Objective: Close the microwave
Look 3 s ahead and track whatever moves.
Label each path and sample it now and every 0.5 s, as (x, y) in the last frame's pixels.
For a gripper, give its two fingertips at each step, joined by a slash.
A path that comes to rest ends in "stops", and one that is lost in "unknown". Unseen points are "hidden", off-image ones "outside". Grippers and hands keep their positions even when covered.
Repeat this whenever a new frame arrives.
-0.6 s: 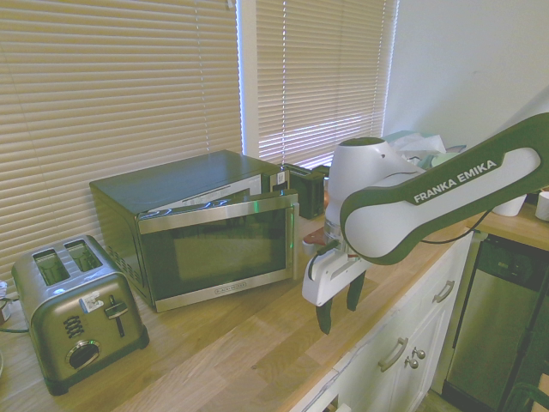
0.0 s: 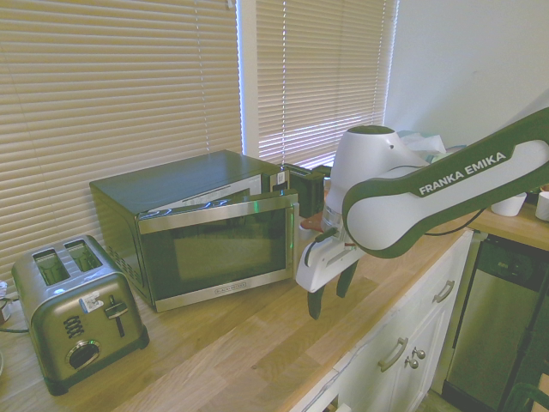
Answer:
microwave door: (222, 251) (221, 251) (220, 250) (217, 247) (211, 240) stops
robot gripper: (315, 318)/(341, 297) (289, 289)/(316, 269) (264, 260)/(292, 242) (240, 233)/(269, 218) (222, 223)/(252, 209) (220, 226)/(250, 212) (248, 251)/(278, 235)

